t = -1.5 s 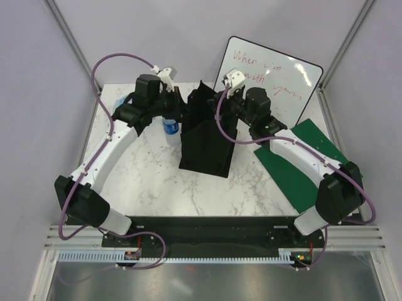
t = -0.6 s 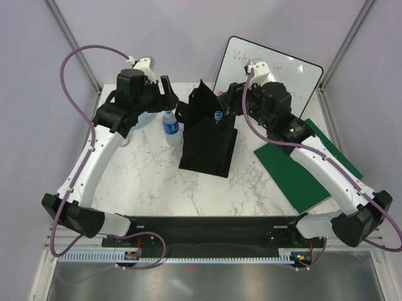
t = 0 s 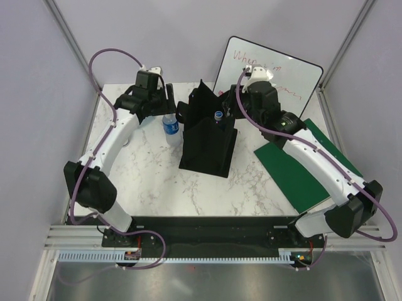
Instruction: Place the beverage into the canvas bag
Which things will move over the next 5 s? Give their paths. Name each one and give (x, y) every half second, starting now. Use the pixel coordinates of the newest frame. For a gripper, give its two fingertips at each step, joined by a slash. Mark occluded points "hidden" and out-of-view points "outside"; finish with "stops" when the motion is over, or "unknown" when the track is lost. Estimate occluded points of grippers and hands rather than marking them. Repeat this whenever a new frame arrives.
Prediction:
blue-labelled water bottle: (171, 129) (171, 129) (171, 129) (167, 127) (166, 110) (172, 87) (172, 88) (186, 87) (201, 98) (206, 111) (204, 117)
robot's left gripper: (160, 111)/(176, 109) (163, 113)/(178, 111) (166, 114)/(177, 113) (165, 115)/(171, 114) (163, 94)/(169, 94) (161, 65)/(169, 65) (163, 62)/(171, 63) (175, 57)/(182, 58) (195, 72)/(202, 73) (205, 87)/(211, 89) (203, 97)/(208, 99)
robot's right gripper: (224, 104)/(236, 103) (228, 111)/(233, 111) (232, 113)/(233, 113) (232, 113)/(233, 113) (230, 115)/(230, 115) (228, 116)/(228, 116) (225, 117)/(225, 117) (225, 117)/(225, 117) (228, 116)/(228, 116) stops

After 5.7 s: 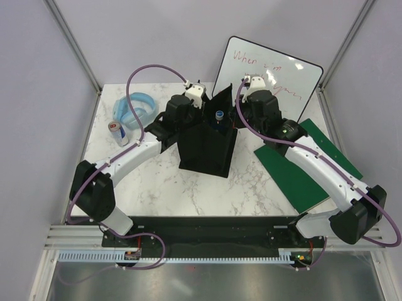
silver and blue drink can: (119, 134) (119, 134) (119, 134) hidden (119, 134) (119, 134) (119, 134) (120, 123) (139, 89) (178, 85) (208, 105)
robot's left gripper: (200, 113)/(205, 115) (200, 118)/(206, 120) (195, 107)/(210, 112) (175, 91)/(197, 96) (120, 107)/(141, 101) (102, 134)/(120, 122) (109, 134)/(125, 125) (111, 134)/(121, 128) (136, 83)/(150, 81) (163, 74)/(177, 75) (204, 104)/(216, 107)

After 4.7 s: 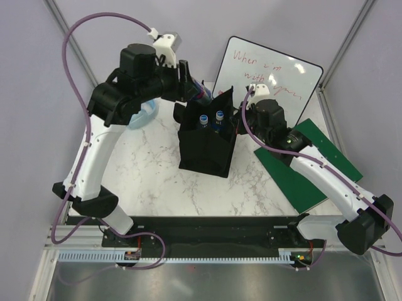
blue-labelled water bottle: (203, 134) (203, 134) hidden hidden (197, 129) hidden hidden hidden (200, 124) (199, 123) hidden
silver and blue drink can: (197, 92) (214, 113) hidden hidden hidden hidden hidden hidden hidden hidden hidden
robot's left gripper: (185, 86)/(198, 89) (211, 114)/(223, 117) (214, 126)/(226, 130) (209, 119)/(221, 123) (196, 116)/(208, 119) (196, 117)/(208, 120) (195, 124)/(207, 127) (194, 125)/(206, 128) (203, 109)/(215, 111) (204, 114)/(216, 117) (205, 124)/(216, 128)

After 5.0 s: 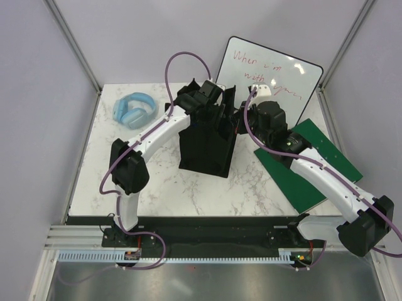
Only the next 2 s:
robot's left gripper: (205, 124)/(216, 128) (204, 125)/(217, 129) (202, 102)/(221, 106) (185, 99)/(208, 105) (156, 125)/(178, 132)
robot's right gripper: (230, 117)/(230, 117) (230, 118)/(230, 118) (231, 117)/(231, 117) (223, 118)/(243, 116) (242, 118)/(264, 117)

